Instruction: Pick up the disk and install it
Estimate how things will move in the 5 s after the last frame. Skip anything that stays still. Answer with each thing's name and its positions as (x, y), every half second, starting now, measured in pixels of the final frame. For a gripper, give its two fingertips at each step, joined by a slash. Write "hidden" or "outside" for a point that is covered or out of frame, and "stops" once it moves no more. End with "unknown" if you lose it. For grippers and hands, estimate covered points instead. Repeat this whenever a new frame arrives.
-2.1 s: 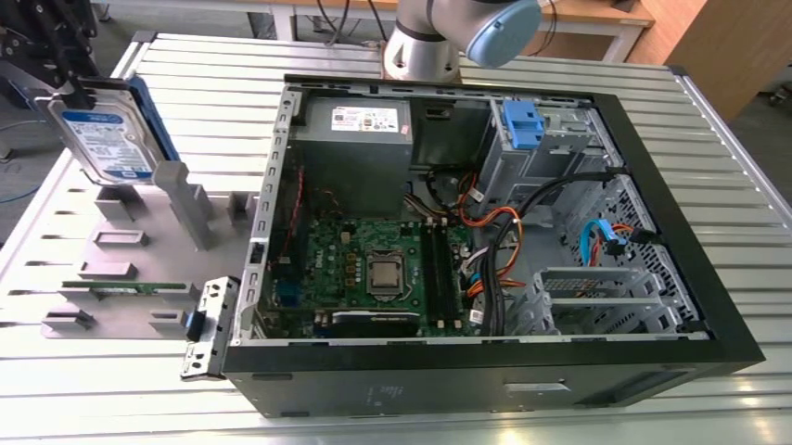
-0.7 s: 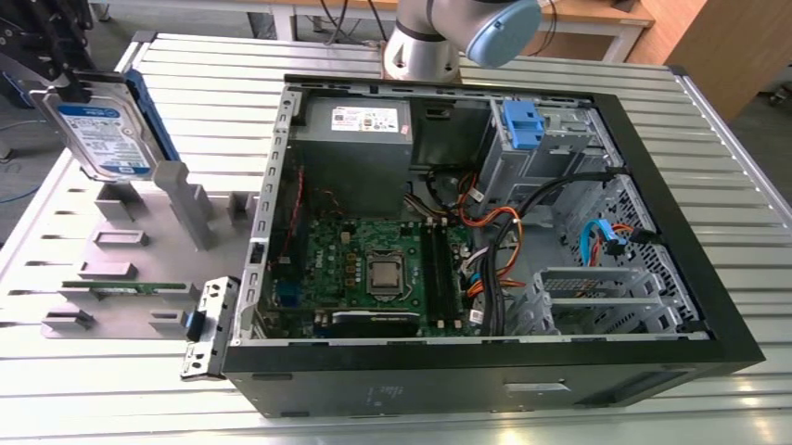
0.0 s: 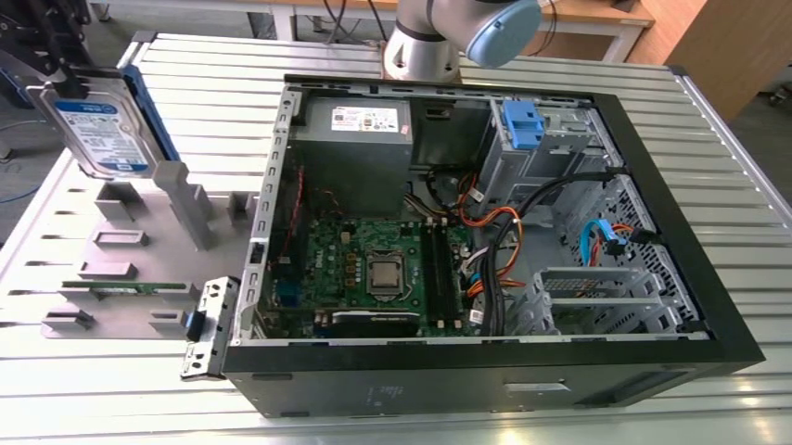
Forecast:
hard disk in blue caddy: (105, 124) (104, 121) (102, 118) (101, 115) (100, 112) (98, 110) (97, 107) (95, 103) (93, 99) (92, 96) (89, 91)
black robot gripper: (72, 95)/(79, 83) (69, 92)/(77, 80) (67, 89)/(75, 77) (65, 86)/(73, 73) (63, 82)/(71, 70) (61, 79)/(69, 67) (59, 75)/(66, 63) (56, 71)/(64, 59) (53, 67)/(61, 55) (50, 63)/(58, 50) (47, 57)/(54, 45)

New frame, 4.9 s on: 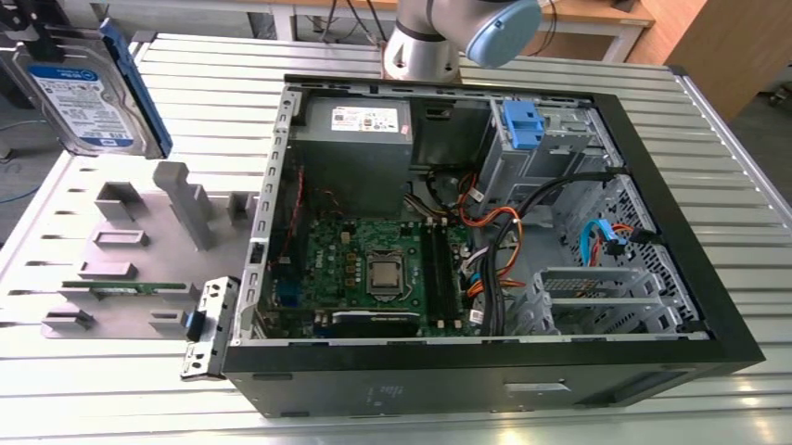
hard disk in blue caddy: (90, 93) (86, 86) (83, 81) (82, 79) (81, 78) (79, 74) (77, 70) (73, 66) (71, 61) (68, 57) (66, 53)
black robot gripper: (48, 59)/(56, 47) (42, 50)/(49, 38) (38, 44)/(45, 31) (36, 41)/(44, 29) (35, 40)/(42, 27) (32, 35)/(39, 23) (28, 29)/(35, 17) (24, 22)/(31, 11) (19, 16)/(26, 6) (15, 10)/(23, 2) (12, 5)/(20, 0)

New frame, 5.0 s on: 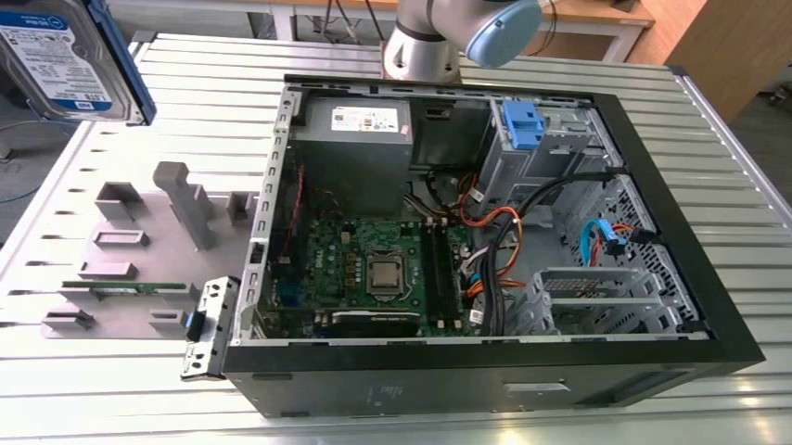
hard disk in blue caddy: (66, 53) (62, 47) (61, 44) (61, 43) (65, 44) (71, 45) (79, 45) (86, 45) (94, 46) (92, 41) (92, 39)

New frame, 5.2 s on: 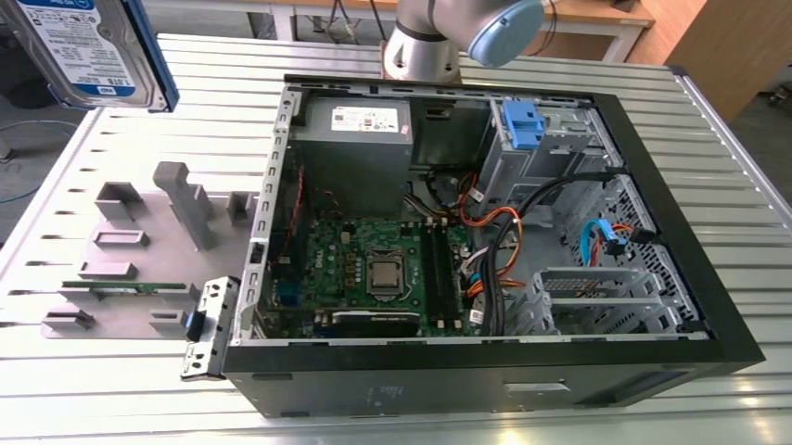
hard disk in blue caddy: (92, 38) (93, 38) (97, 38) (105, 39) (114, 39) (123, 39) (132, 40) (144, 41) (156, 41) (168, 42) (181, 42)

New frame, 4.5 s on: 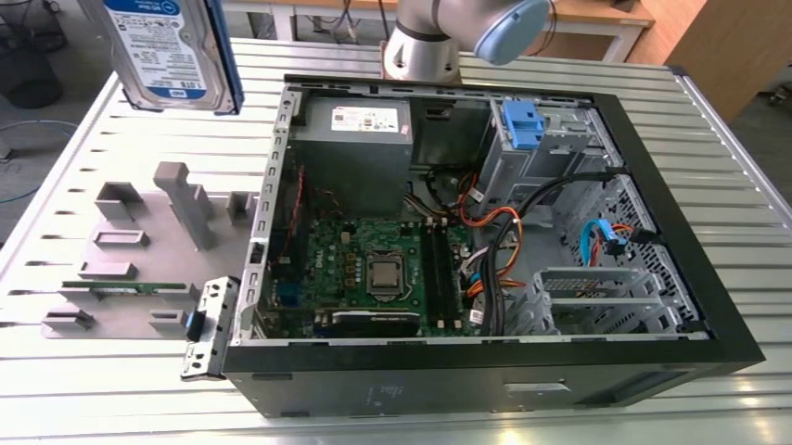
hard disk in blue caddy: (168, 42) (181, 42) (194, 42) (208, 43) (223, 43) (236, 43) (247, 44) (259, 44) (271, 45) (283, 46) (296, 47)

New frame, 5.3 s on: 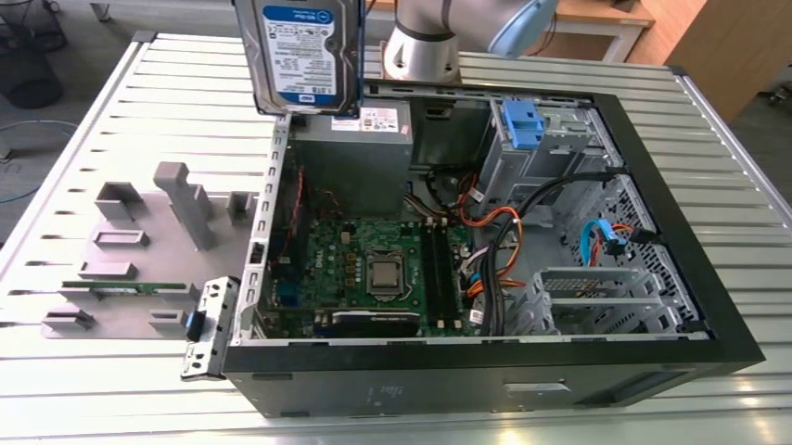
hard disk in blue caddy: (303, 47) (315, 48) (324, 48) (330, 48) (333, 48) (334, 48) (335, 48) (336, 48) (339, 49) (343, 49) (346, 49)

